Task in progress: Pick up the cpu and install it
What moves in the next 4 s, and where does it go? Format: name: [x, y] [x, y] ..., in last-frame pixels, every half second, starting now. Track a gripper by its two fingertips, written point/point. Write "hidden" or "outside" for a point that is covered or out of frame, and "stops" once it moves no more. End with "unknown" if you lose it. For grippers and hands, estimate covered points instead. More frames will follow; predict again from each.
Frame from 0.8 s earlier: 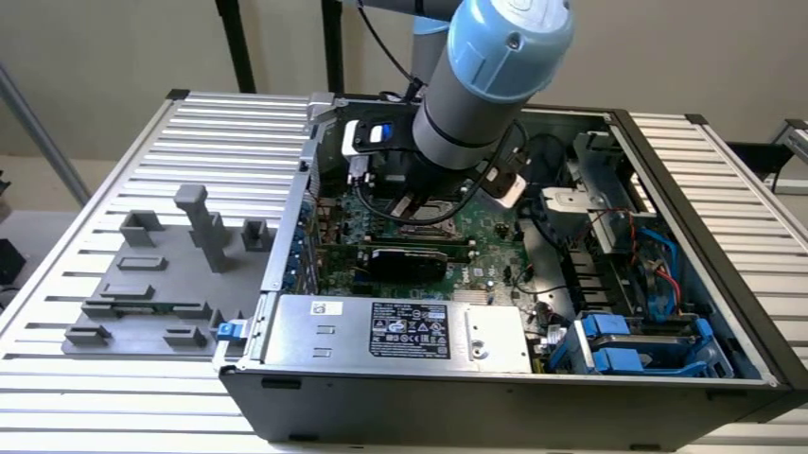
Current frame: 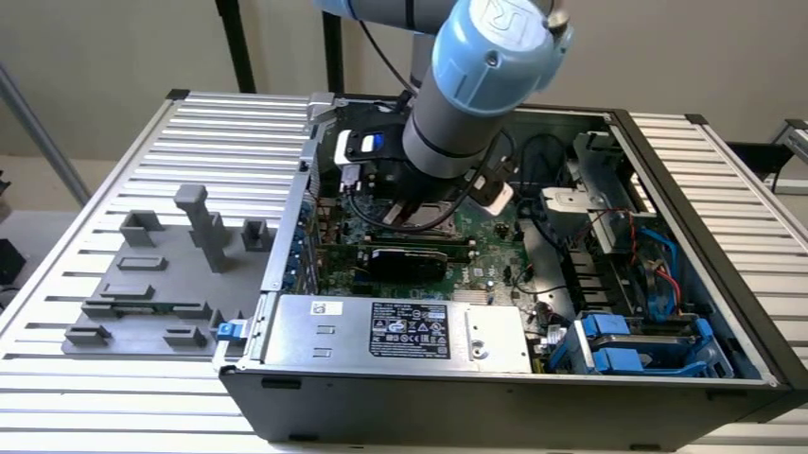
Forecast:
gripper: [401, 218]/[402, 217] [396, 221]/[397, 220] [394, 223]/[394, 222] [392, 226]/[393, 225] stops

